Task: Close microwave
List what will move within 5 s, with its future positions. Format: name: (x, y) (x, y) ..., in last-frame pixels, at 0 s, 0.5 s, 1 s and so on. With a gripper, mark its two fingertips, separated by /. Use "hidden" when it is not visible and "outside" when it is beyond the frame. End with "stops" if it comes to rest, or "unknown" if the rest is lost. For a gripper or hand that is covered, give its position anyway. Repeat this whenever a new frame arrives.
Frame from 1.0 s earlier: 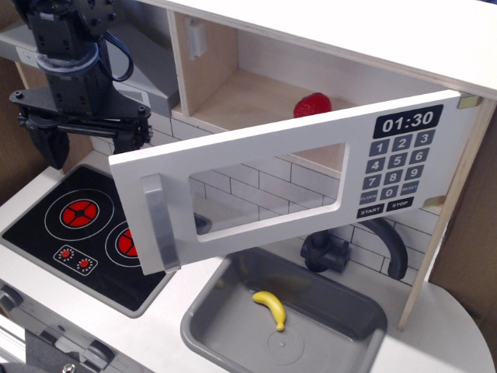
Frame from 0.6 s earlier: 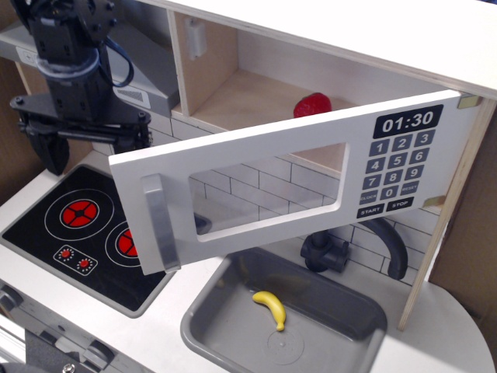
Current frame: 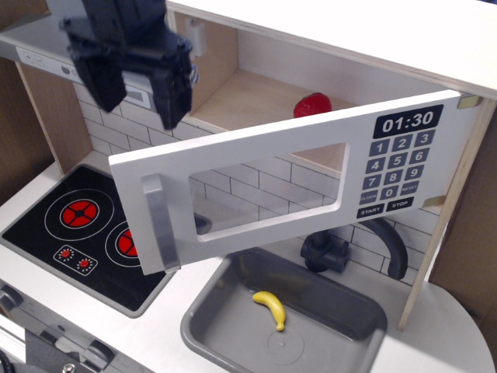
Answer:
white microwave door: (297, 178) (297, 178) (297, 178) (296, 156) (296, 153) (296, 152) (297, 148) (305, 128) (313, 114) (320, 107) (323, 105)
black robot gripper: (108, 111)/(170, 129) (136, 107)/(194, 129) (149, 158)/(207, 185) (154, 121)/(218, 144) (145, 131)/(223, 151) (187, 212)/(267, 224) (217, 228)/(285, 235) (211, 175)/(270, 184) (216, 148)/(270, 158) (223, 137)/(277, 146) (225, 133)/(278, 143)

